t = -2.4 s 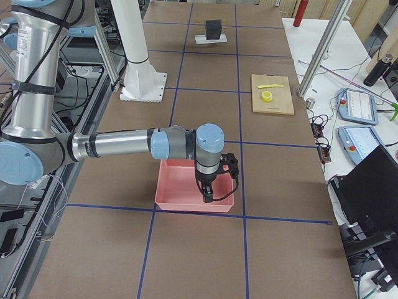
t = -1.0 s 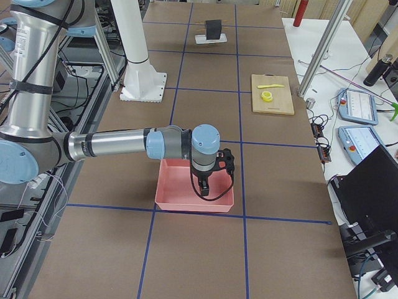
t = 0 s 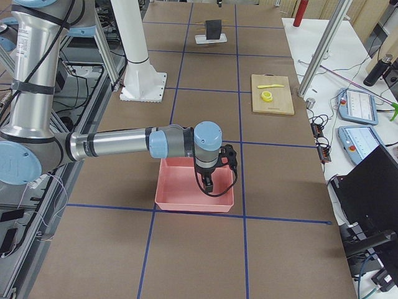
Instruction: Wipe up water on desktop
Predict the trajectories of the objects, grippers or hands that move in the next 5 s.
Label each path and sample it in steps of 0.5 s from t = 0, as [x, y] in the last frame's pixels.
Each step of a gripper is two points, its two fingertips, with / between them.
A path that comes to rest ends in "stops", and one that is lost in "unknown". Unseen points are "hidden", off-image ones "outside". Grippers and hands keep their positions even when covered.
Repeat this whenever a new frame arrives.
left gripper: [210, 192]/[209, 189] [209, 191]/[209, 188] [209, 191]/[208, 188] [209, 190]/[209, 188] [210, 190]/[209, 188] [210, 189]/[210, 187] [211, 189]/[210, 186] [211, 189]/[210, 186] [211, 189]/[210, 186] [211, 188]/[210, 186] [216, 175]/[216, 173]
right gripper: [220, 7]/[220, 6] [216, 16]/[217, 14] [214, 22]/[214, 19] [213, 21]/[214, 19] [212, 20]/[213, 19] [212, 20]/[213, 19] [212, 21]/[213, 19] [212, 21]/[213, 19] [212, 21]/[213, 20] [212, 21]/[213, 20] [214, 24]/[215, 23]

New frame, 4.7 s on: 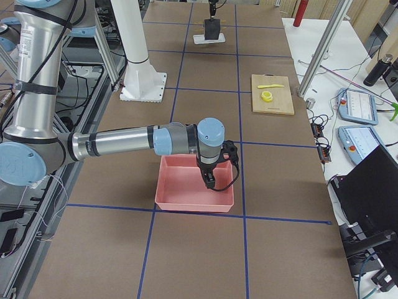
dark grey cloth: [212, 29] [216, 36] [220, 42] [224, 48] [224, 67] [224, 70] [224, 70] [224, 69] [223, 69] [222, 68] [221, 66]
left gripper: [211, 188]/[210, 186] [220, 164]/[220, 162] [230, 140]/[230, 138] [239, 117]/[240, 114] [232, 86]/[234, 84] [227, 78]/[228, 76] [222, 74]/[223, 71] [219, 72]/[220, 69] [217, 71]/[218, 68] [215, 69]/[216, 67] [214, 68]/[215, 66]
right gripper: [212, 21]/[213, 20] [216, 26]/[217, 25] [221, 32]/[222, 31] [225, 37]/[226, 36] [224, 55]/[225, 54] [224, 59]/[225, 57] [223, 59]/[225, 57] [223, 58]/[225, 57] [223, 58]/[225, 56] stops

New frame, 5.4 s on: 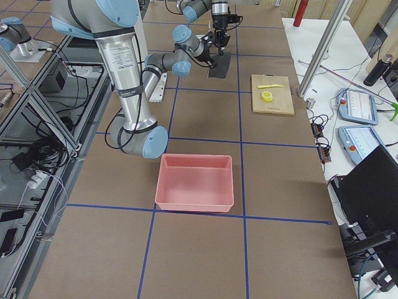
dark grey cloth: [220, 65] [218, 84] [215, 97] [208, 99] [200, 101] [198, 116] [198, 133] [195, 107] [195, 100] [200, 113] [204, 126]
left gripper: [213, 67]/[215, 65] [211, 84]/[213, 82] [208, 96]/[209, 94] [202, 97]/[203, 95] [197, 98]/[197, 97] [195, 112]/[195, 111] [195, 130]/[196, 128] [192, 103]/[193, 102] [192, 96]/[193, 95] [196, 110]/[197, 108] [200, 123]/[201, 122]
right gripper: [220, 55]/[222, 54] [227, 47]/[234, 46] [232, 37]/[241, 38] [234, 26]/[240, 26] [236, 16]/[239, 15] [236, 9]/[237, 8] [234, 7]/[236, 6] [234, 7]/[236, 5] [234, 6]/[236, 5] outside outside

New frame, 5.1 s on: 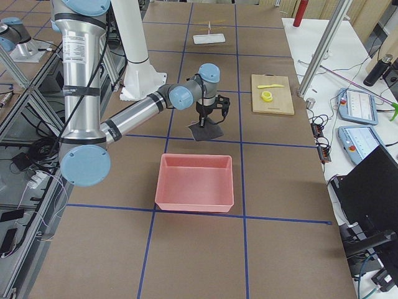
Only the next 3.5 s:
dark grey cloth: [206, 130] [201, 157] [197, 181] [195, 195] stops
left gripper: [201, 127]/[202, 126] [197, 155]/[198, 154] [193, 178]/[195, 176] [194, 189]/[197, 186] [201, 192]/[204, 188] [208, 194]/[211, 191] stops

